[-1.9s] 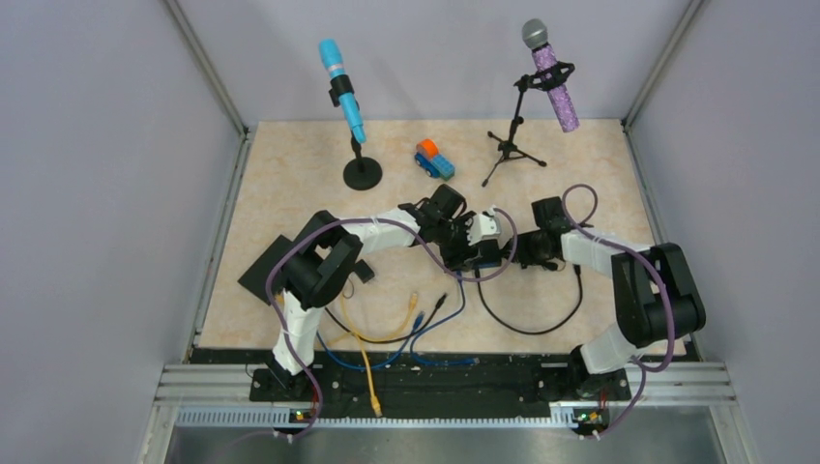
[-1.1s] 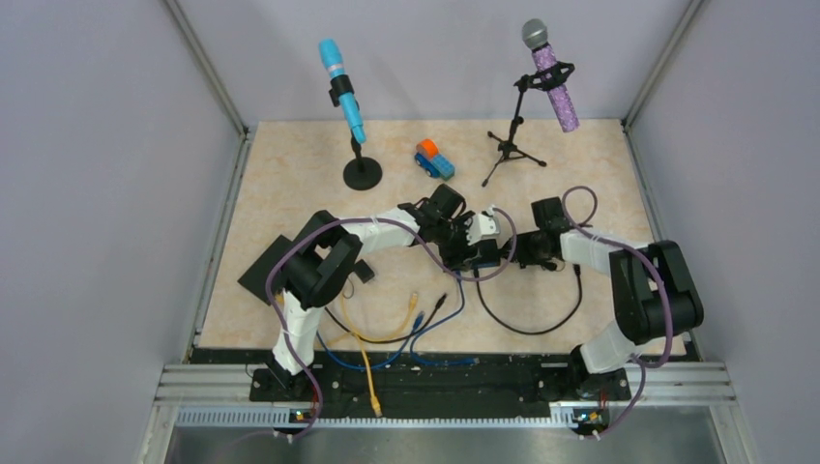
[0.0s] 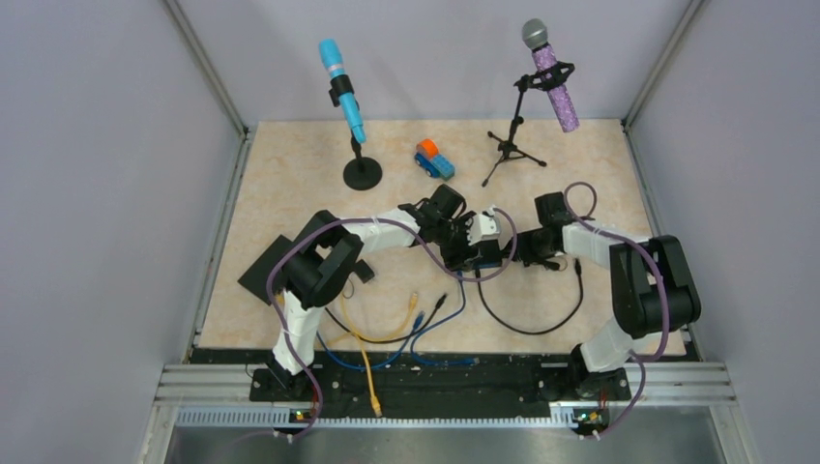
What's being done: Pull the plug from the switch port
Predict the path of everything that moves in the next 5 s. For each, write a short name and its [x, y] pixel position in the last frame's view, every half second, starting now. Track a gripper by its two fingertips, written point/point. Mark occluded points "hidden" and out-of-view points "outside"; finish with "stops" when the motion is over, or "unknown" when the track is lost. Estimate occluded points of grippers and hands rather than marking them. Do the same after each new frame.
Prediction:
black power adapter with thin cord: [557, 251] hidden hidden hidden hidden hidden [598, 242] hidden hidden [586, 238] [587, 238]
robot's left gripper: [465, 245]/[469, 268] [463, 245]/[467, 267] [460, 241]/[467, 270] [452, 240]/[463, 269] [451, 231]/[464, 260] [444, 228]/[459, 258] [442, 227]/[458, 257] [441, 228]/[457, 258] [440, 230]/[455, 260] [434, 229]/[450, 259] [444, 223]/[456, 255]
robot's right gripper: [505, 255]/[506, 256] [513, 253]/[513, 254] [527, 247]/[527, 248] [565, 244]/[566, 245] [547, 243]/[547, 244] [556, 245]/[557, 246] [597, 249]/[598, 250] [564, 256]/[565, 257] [551, 228]/[551, 229] [555, 200]/[558, 222] [525, 233]/[532, 251]

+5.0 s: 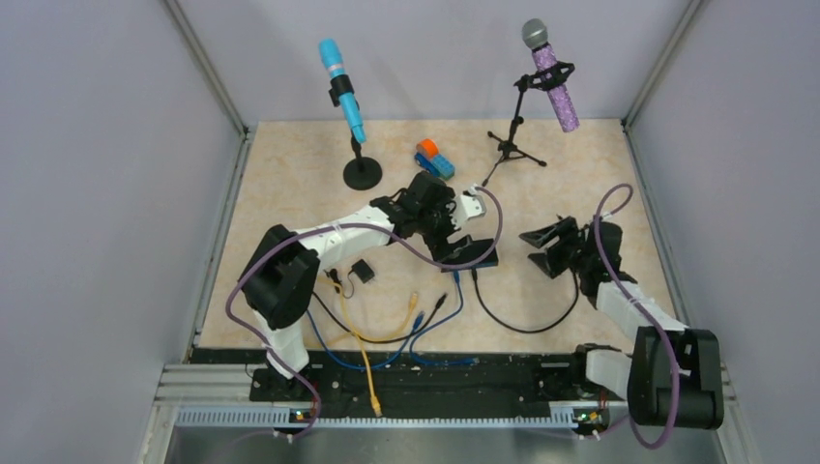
robot's left gripper: [445, 223]/[456, 254] [440, 238]/[448, 269] [437, 243]/[446, 272] [438, 246]/[447, 273] [453, 249]/[463, 276] [462, 235]/[469, 265] [460, 244]/[466, 274] stops
robot's right gripper: [522, 236]/[529, 254] [483, 264]/[491, 277] [472, 267]/[477, 276] [474, 268]/[475, 271] [491, 265]/[494, 271] [488, 261]/[492, 270] stops

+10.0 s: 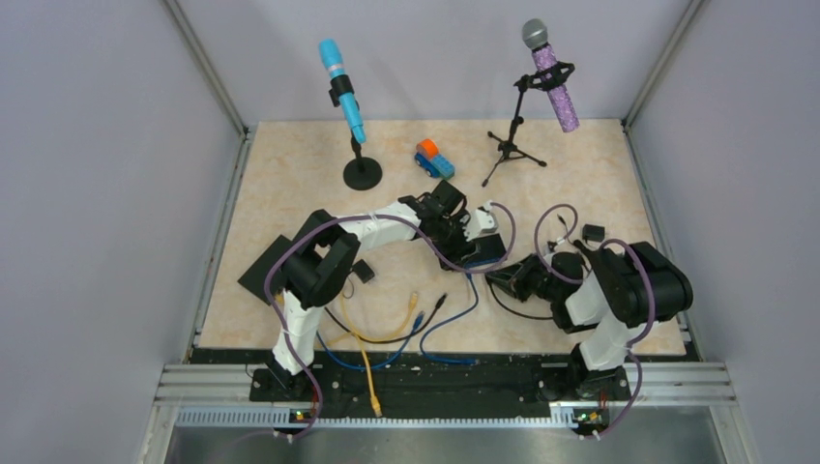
black ethernet cable: [545, 318] [559, 310] [565, 307] [571, 303] [577, 296] [578, 288] [572, 290] [579, 264] [582, 253] stops
robot's left gripper: [453, 247]/[460, 268] [451, 244]/[459, 270] [436, 242]/[449, 270] [417, 219]/[439, 244] [386, 205]/[417, 223] [380, 210]/[411, 228] [382, 221]/[412, 238] [388, 222]/[417, 241] [393, 228]/[419, 248] [393, 232]/[419, 253] [436, 221]/[451, 250]
robot's right gripper: [487, 274]/[488, 275] [500, 255]/[501, 256] [566, 227]/[567, 228] [557, 234]/[559, 236] [563, 226]/[563, 228] [571, 205]/[572, 207] [564, 195]/[571, 208] [505, 211]/[516, 220] [469, 264]/[480, 274] [462, 265]/[470, 275] [465, 266]/[471, 274]

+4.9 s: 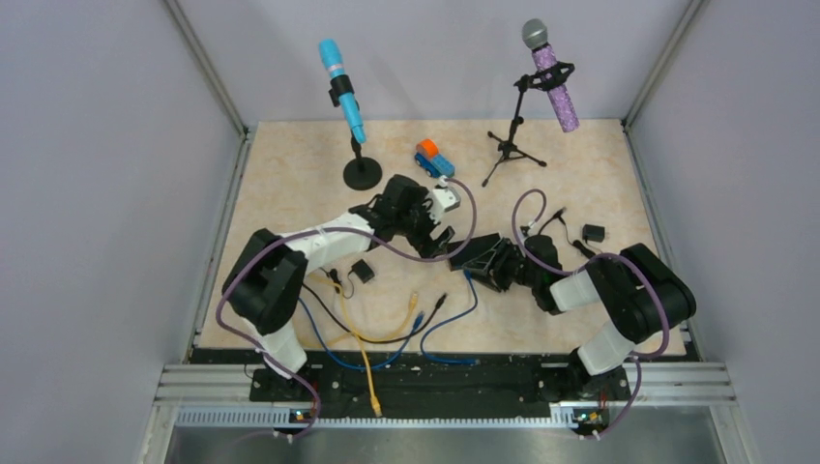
robot's left gripper: [429, 224]/[445, 251] [445, 236]/[453, 266] [446, 241]/[454, 270] stops

